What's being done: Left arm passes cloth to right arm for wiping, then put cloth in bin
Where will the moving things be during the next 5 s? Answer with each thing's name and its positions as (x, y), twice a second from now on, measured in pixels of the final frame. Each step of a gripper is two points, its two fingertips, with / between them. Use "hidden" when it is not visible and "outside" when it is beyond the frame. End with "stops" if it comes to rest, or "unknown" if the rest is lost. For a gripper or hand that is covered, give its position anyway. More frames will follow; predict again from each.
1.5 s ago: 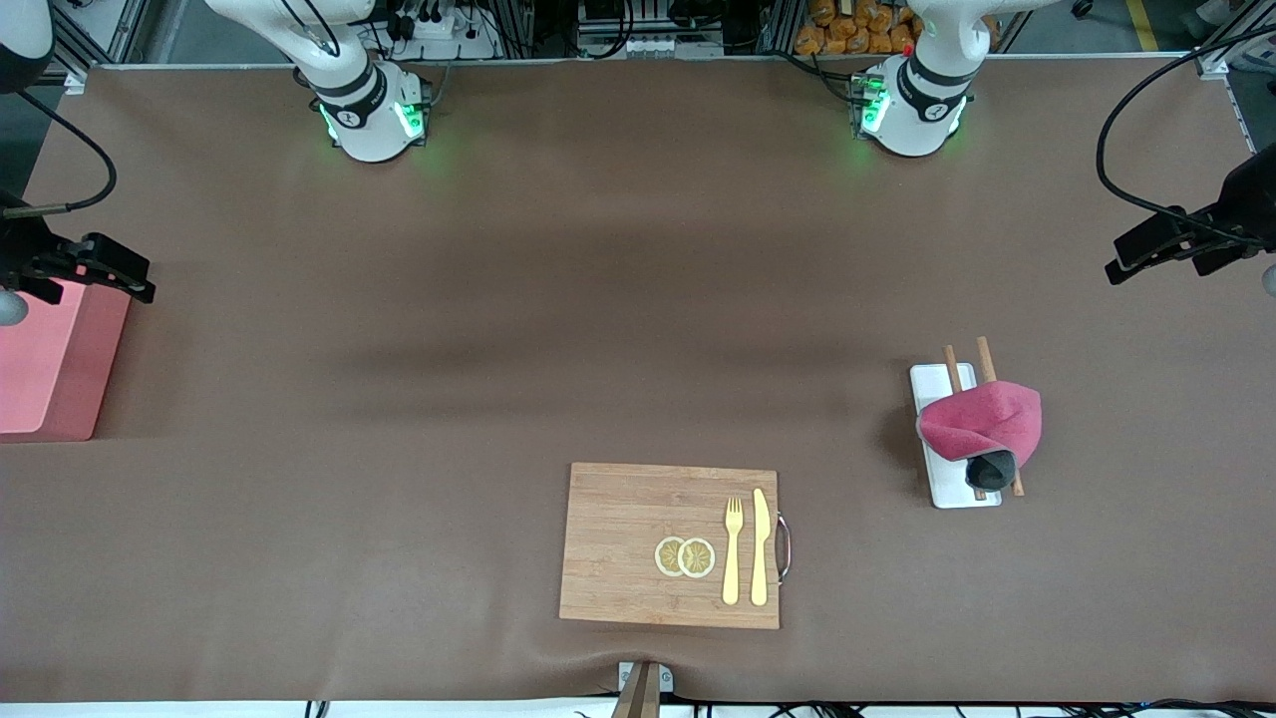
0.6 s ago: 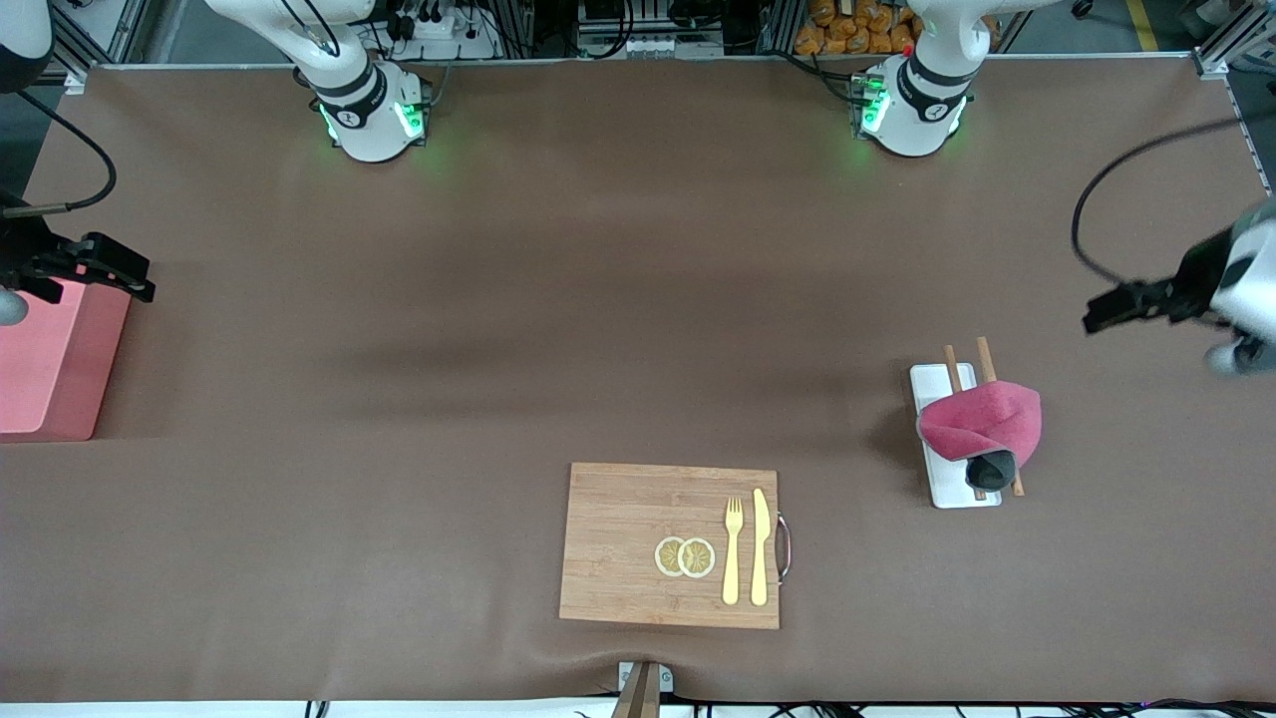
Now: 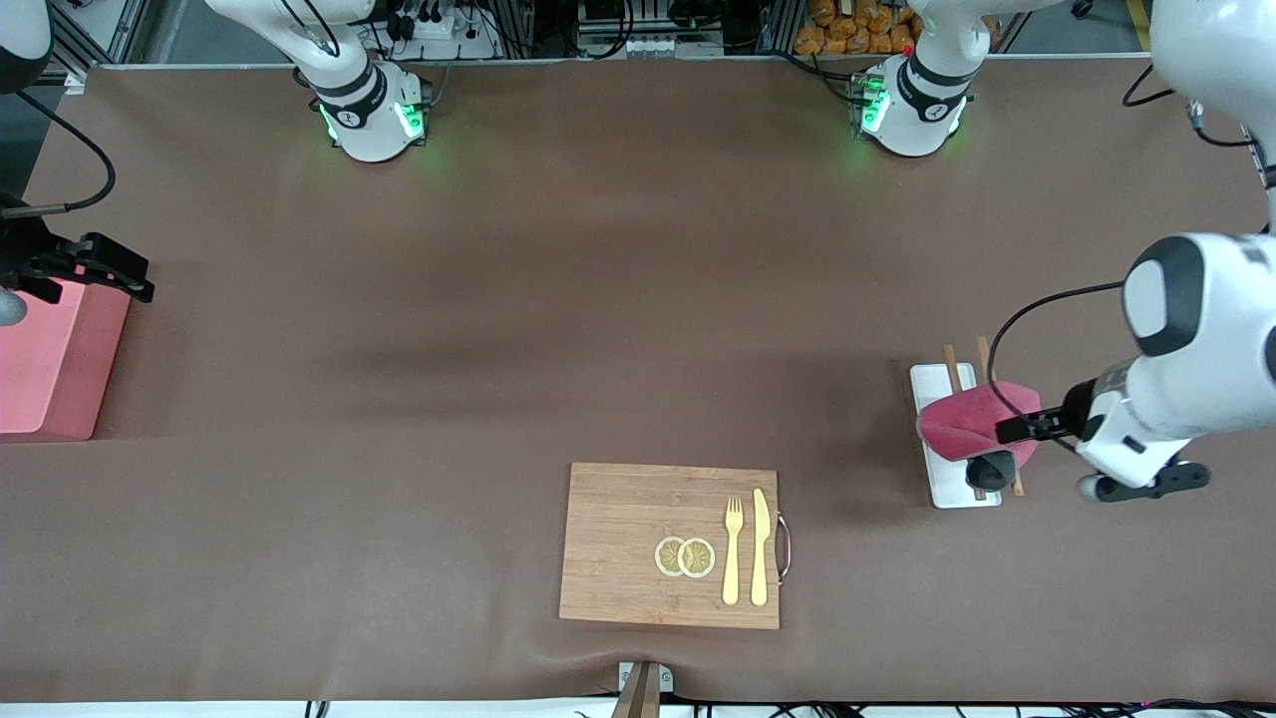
pink and grey cloth: (981, 429) (982, 432) (982, 434) (986, 439) (938, 423) (790, 372) (647, 353) (559, 339) (521, 337) (502, 328) (499, 334)
robot's left gripper: (1005, 436)/(1066, 425) (984, 448)/(1032, 439) (1002, 447)/(1008, 445) (1014, 450)/(1015, 450) (972, 398)/(973, 398) (795, 337)/(796, 337) (644, 314)/(645, 314) (536, 299)/(537, 298) (495, 295)/(496, 295) (457, 294)/(458, 294) (452, 296)/(458, 292)
robot's right gripper: (62, 296)/(148, 294) (58, 295)/(143, 295) (53, 295)/(139, 295) (55, 297)/(140, 297) (57, 297)/(141, 297) (133, 270)/(197, 288) (268, 249)/(307, 297) (358, 285)/(385, 344) (438, 285)/(460, 350) (499, 296)/(512, 346) (496, 332)/(497, 334)

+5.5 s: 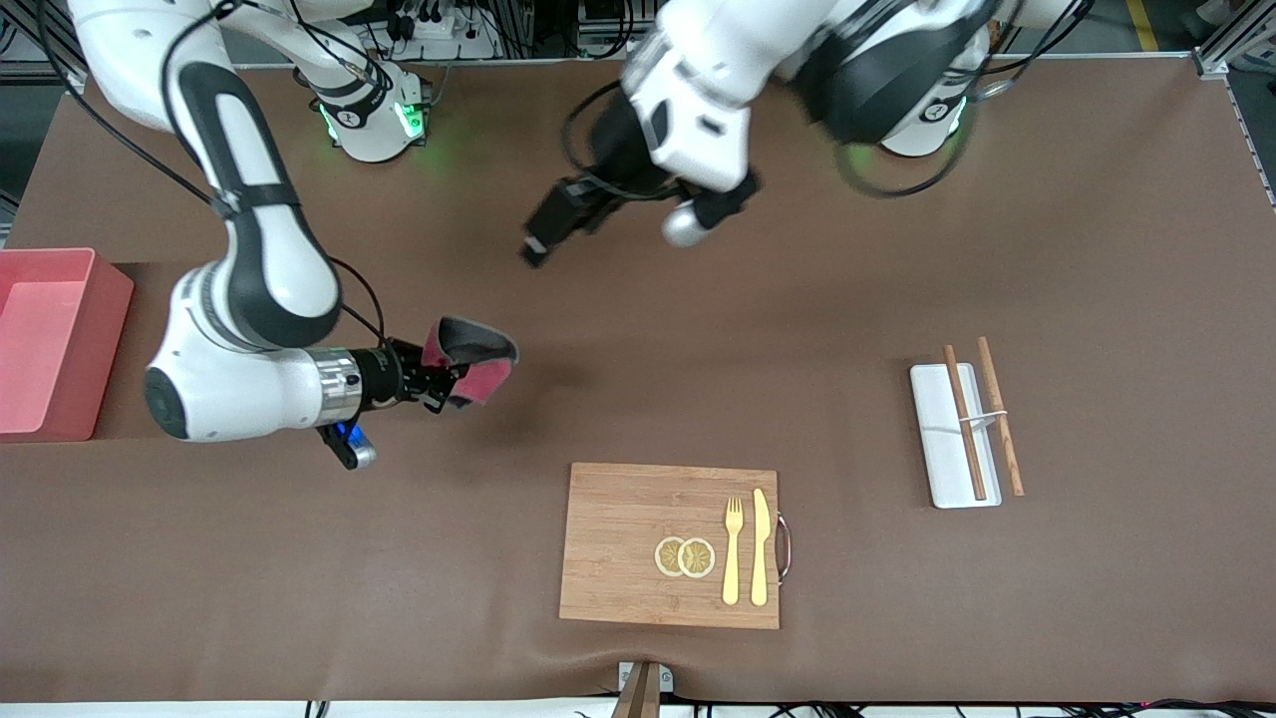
pink and grey cloth: (469, 361) (389, 400) (254, 431) (255, 437) (266, 442) (393, 419) (360, 402) (255, 396) (133, 393) (30, 391) hidden
robot's left gripper: (529, 261)/(578, 231) (781, 290)/(839, 249) (974, 319)/(1044, 293) (1059, 304)/(1139, 295) (1103, 294)/(1183, 283) (1098, 305)/(1175, 292) (1093, 301)/(1171, 289) (1089, 299)/(1168, 289) (1072, 294)/(1151, 286) stops
robot's right gripper: (465, 365)/(467, 367) (389, 408)/(391, 408) (257, 438)/(260, 437) (162, 441)/(164, 440) (266, 451)/(269, 450) (390, 426)/(392, 426) (371, 407)/(373, 407) (256, 423)/(259, 423) (126, 418)/(129, 417) (2, 392)/(5, 390) outside

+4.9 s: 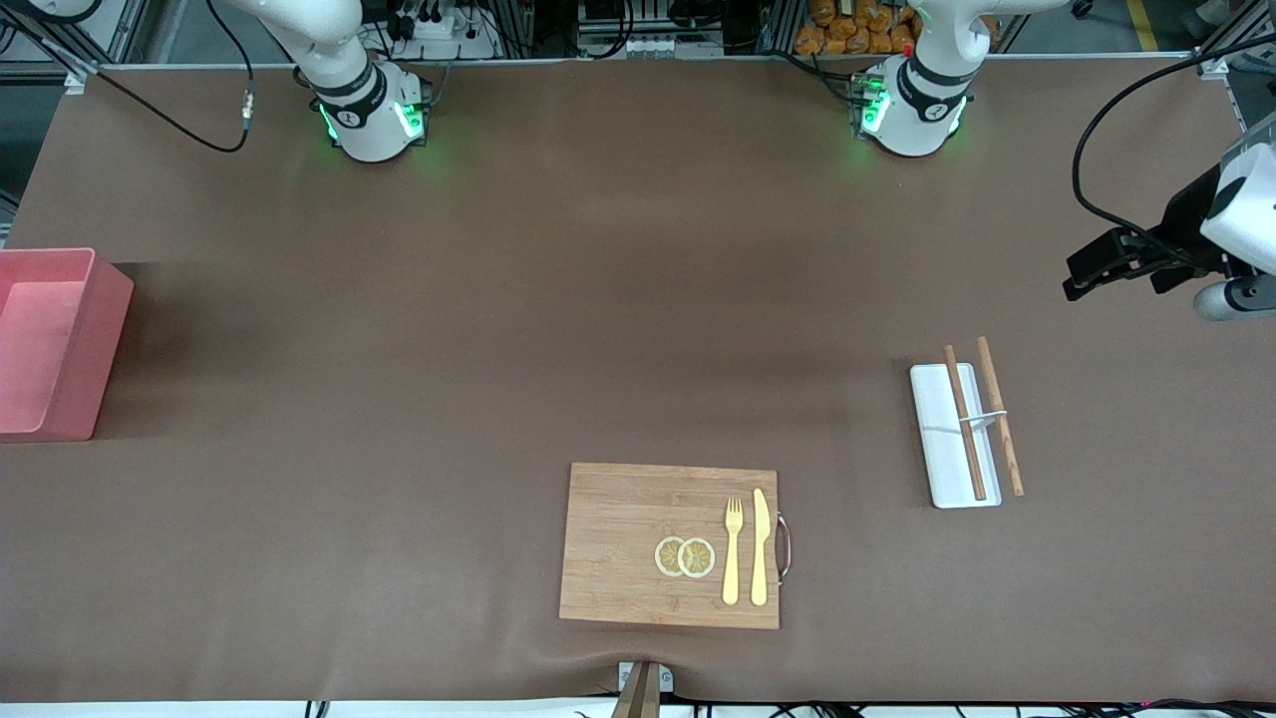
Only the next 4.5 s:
robot's left gripper: (1071, 294)/(1151, 286) (1072, 293)/(1152, 286) (1074, 293)/(1154, 285) (1089, 294)/(1169, 284) (1098, 289)/(1178, 279) (1102, 280)/(1183, 269) (1102, 282)/(1183, 272) (1103, 284)/(1185, 274) (1112, 282)/(1195, 272) (1111, 268)/(1195, 257)
robot's right gripper: outside outside outside outside/(32, 338) (105, 369)/(171, 364) (129, 325)/(199, 328) (103, 268)/(173, 272) (92, 273)/(168, 278) (96, 288)/(172, 293) (98, 287)/(174, 292)

